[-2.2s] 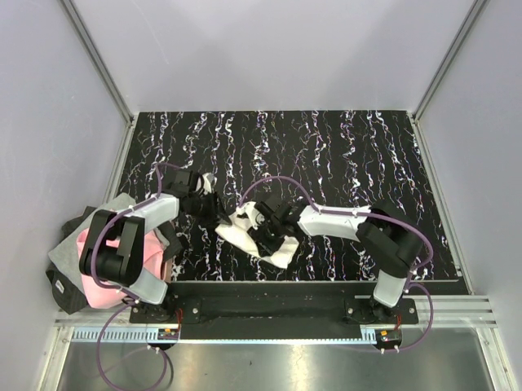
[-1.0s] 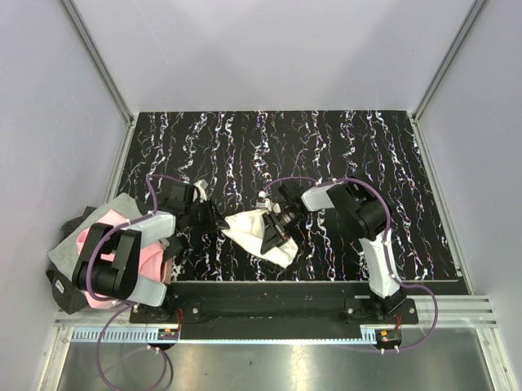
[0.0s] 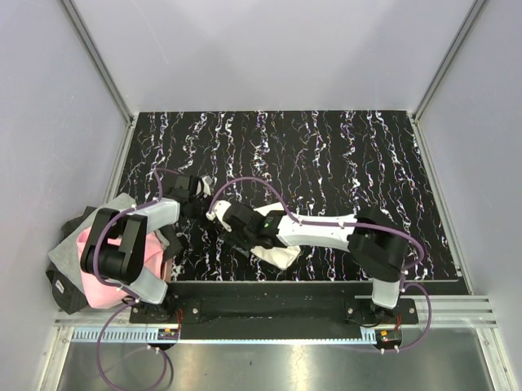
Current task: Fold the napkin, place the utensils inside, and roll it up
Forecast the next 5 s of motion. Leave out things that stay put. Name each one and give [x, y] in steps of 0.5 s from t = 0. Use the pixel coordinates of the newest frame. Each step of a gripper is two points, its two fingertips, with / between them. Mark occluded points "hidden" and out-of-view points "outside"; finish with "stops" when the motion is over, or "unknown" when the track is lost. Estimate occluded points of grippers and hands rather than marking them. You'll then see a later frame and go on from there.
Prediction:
white cloth napkin: [263, 235] [263, 235] [267, 237] [271, 238] [272, 238] [272, 238] [272, 241] [270, 243] [266, 244] stops
robot's left gripper: [229, 225]/[229, 225] [227, 226]/[230, 225] [218, 219]/[231, 214] [222, 227]/[235, 223] [231, 224]/[239, 222] [238, 226]/[238, 226] [239, 226]/[239, 226] [238, 227]/[238, 227] [228, 220]/[240, 217] [222, 226]/[235, 223] [222, 231]/[232, 229]
robot's right gripper: [239, 245]/[247, 232] [242, 246]/[248, 236] [247, 240]/[250, 236] [252, 243]/[253, 242] [255, 239]/[256, 239] [254, 231]/[260, 231] [251, 233]/[261, 220] [257, 248]/[265, 235] [258, 248]/[263, 240] [254, 247]/[257, 244] [253, 247]/[256, 245]

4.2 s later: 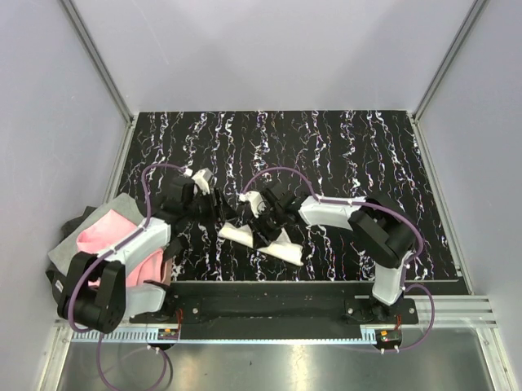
robot's left gripper: [225, 217]/[237, 215] [221, 229]/[234, 226] [228, 233]/[228, 233] [229, 226]/[229, 226] [229, 225]/[229, 225] [227, 221]/[234, 219] [218, 213]/[233, 210] [219, 229]/[231, 226] [229, 231]/[229, 231] [229, 222]/[229, 222] [230, 220]/[230, 220]
robot's right gripper: [255, 247]/[259, 242] [254, 247]/[256, 245] [253, 245]/[257, 243] [250, 230]/[260, 216] [254, 246]/[262, 230] [255, 241]/[261, 229] [252, 246]/[255, 241] [253, 245]/[256, 244] [253, 241]/[259, 242] [247, 235]/[257, 220] [252, 246]/[259, 229]

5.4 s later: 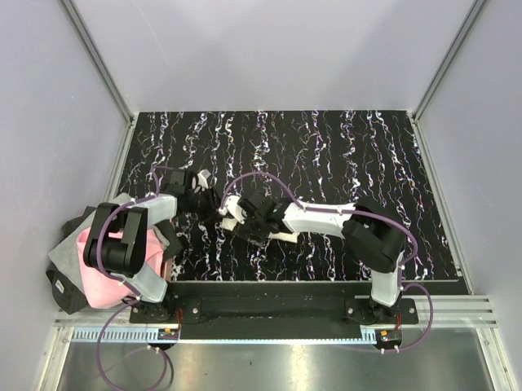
white cloth napkin: [259, 231] [259, 222] [263, 236] [264, 239] [265, 239] [265, 239] [267, 236] [275, 227] [285, 208] [284, 183] [284, 179]
robot's left gripper: [229, 219]/[233, 216] [223, 214]/[234, 208] [219, 215]/[233, 210] [233, 225]/[235, 225] [235, 223]/[235, 223] [237, 218]/[237, 218] [234, 212]/[241, 210] [216, 190]/[233, 183] [198, 176]/[219, 171] [192, 187]/[214, 183] [178, 182]/[203, 184]
robot's right gripper: [253, 239]/[260, 222] [253, 227]/[258, 217] [256, 239]/[261, 234] [256, 241]/[262, 237] [252, 227]/[264, 215] [252, 239]/[265, 224] [250, 235]/[264, 220] [259, 229]/[270, 222] [278, 194]/[290, 191] [267, 179]/[288, 171] [289, 150]/[314, 143]

